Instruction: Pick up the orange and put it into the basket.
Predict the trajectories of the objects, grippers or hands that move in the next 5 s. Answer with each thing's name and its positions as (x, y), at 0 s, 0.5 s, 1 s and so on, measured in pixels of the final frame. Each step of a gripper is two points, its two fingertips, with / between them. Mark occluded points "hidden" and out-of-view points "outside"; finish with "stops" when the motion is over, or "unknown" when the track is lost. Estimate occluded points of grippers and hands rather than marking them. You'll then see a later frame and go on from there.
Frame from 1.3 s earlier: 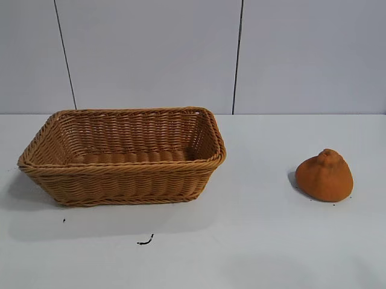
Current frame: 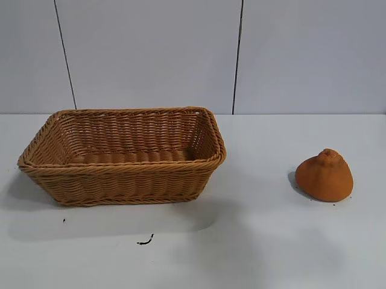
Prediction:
orange: (324, 176) (324, 176) (324, 176) (327, 172) (341, 130) (320, 84) (260, 64) (165, 100) (153, 125) (142, 150) (139, 155)
black robot gripper: outside outside (305, 156)/(366, 162) (312, 171)/(353, 168) (333, 134)/(363, 121) (311, 89)/(343, 75) (251, 69)/(281, 54) (159, 99)/(186, 86) (150, 92)/(190, 85) (141, 86)/(195, 84) (194, 89)/(250, 89)

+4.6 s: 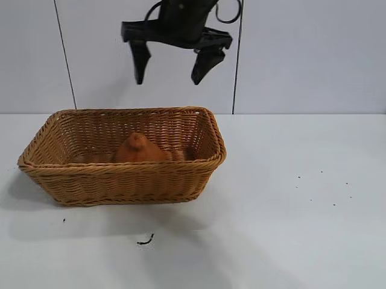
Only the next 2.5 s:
black robot gripper: (139, 84)/(196, 84) (208, 90)/(264, 90) (277, 96)/(332, 96) (355, 111)/(385, 112) outside outside

